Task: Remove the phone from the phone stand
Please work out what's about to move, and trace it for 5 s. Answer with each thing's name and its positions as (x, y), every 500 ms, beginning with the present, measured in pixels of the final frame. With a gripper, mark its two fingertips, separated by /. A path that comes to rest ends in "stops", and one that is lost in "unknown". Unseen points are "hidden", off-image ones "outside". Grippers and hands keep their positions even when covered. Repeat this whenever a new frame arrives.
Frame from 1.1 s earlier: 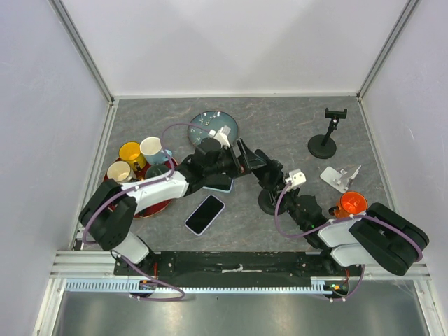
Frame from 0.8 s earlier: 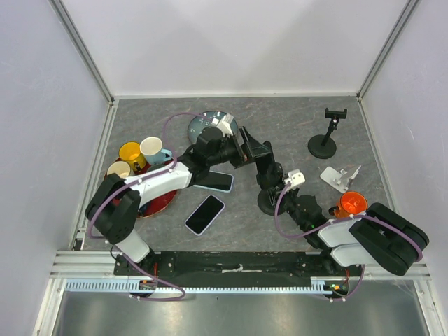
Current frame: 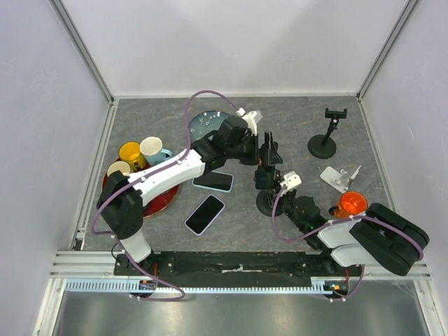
black phone: (266, 167) (266, 169) (261, 169) (255, 170) (254, 173) (261, 174) (243, 174) (232, 184) (238, 199) (244, 213) (244, 213)
black phone stand with round base: (269, 192) (269, 192) (267, 194) (266, 195) (265, 194) (267, 192) (272, 190) (280, 188) (283, 189) stops
robot's left gripper: (262, 161)/(282, 162) (266, 165)/(282, 165) (257, 167)/(272, 165) (252, 168)/(263, 163) (251, 167)/(259, 163) (272, 165)/(281, 172) (242, 155)/(259, 162) (224, 176)/(243, 184) (233, 202)/(249, 213) (236, 203)/(252, 215) (236, 204)/(251, 216)
robot's right gripper: (265, 188)/(269, 186) (265, 188)/(269, 186) (263, 189)/(267, 186) (261, 189)/(265, 187) (259, 189)/(264, 186) (261, 188)/(266, 186) (266, 185)/(271, 184) (278, 183)/(283, 183) (284, 183)/(289, 183) stops

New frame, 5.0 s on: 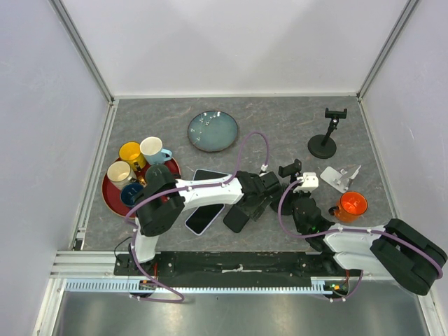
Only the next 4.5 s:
black phone stand with round base: (286, 189) (285, 185) (284, 180) (285, 166) (286, 159) stops
robot's left gripper: (236, 204)/(251, 216) (236, 202)/(254, 217) (220, 175)/(243, 184) (167, 153)/(192, 155) (140, 159)/(167, 157) (129, 160)/(155, 157) (125, 160)/(151, 157) (118, 163)/(143, 160) (109, 165)/(133, 161) (108, 165)/(132, 161)
robot's right gripper: (284, 183)/(289, 183) (284, 183)/(289, 183) (284, 182)/(289, 182) (286, 159)/(291, 159) (286, 153)/(291, 153) (281, 145)/(300, 147) (294, 138)/(319, 141) (313, 133)/(342, 136) (344, 125)/(378, 132) (343, 127)/(377, 133)

